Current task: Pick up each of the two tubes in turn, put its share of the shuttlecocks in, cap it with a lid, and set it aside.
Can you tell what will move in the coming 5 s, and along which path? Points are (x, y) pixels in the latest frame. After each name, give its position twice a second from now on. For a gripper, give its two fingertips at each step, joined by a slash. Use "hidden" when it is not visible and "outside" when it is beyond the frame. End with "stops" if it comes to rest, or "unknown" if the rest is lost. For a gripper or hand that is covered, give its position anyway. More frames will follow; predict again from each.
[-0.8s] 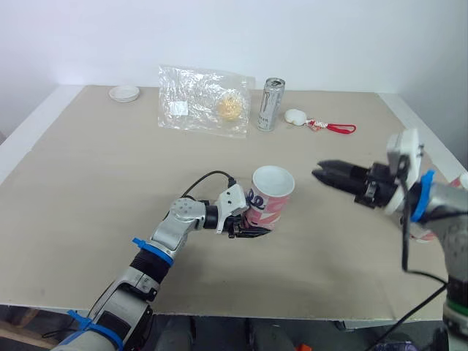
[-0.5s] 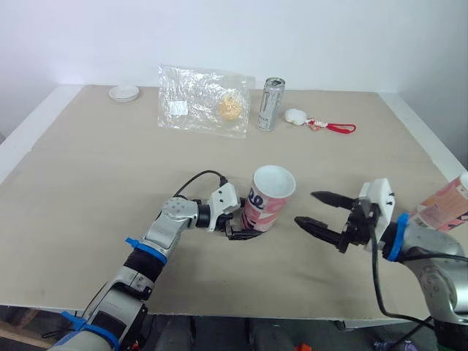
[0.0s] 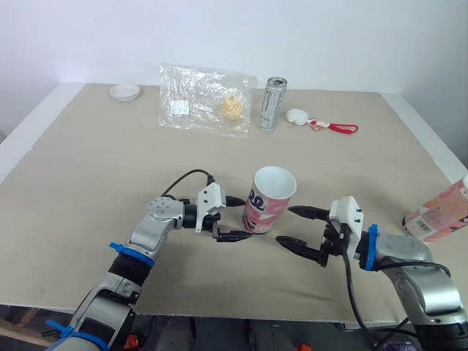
open pink shuttlecock tube: (269, 200) (268, 200) (258, 203) (255, 204) (251, 206) (299, 202) (359, 197) (406, 194) (402, 197) (399, 200) (398, 201)
left gripper: (246, 203)/(254, 235) (233, 208)/(238, 241) (227, 211)/(232, 245) (225, 212)/(231, 246) (224, 213)/(230, 246) (229, 212)/(235, 246) (235, 212)/(241, 246) (240, 211)/(246, 246) (242, 210)/(248, 245) (243, 208)/(249, 243) (243, 206)/(250, 241)
right gripper: (276, 238)/(287, 208) (263, 239)/(271, 208) (249, 238)/(260, 208) (240, 238)/(252, 209) (231, 238)/(244, 210) (269, 229)/(287, 208) (318, 217)/(343, 205) (357, 208)/(388, 203) (354, 211)/(388, 206) (355, 220)/(392, 218) (361, 232)/(399, 233)

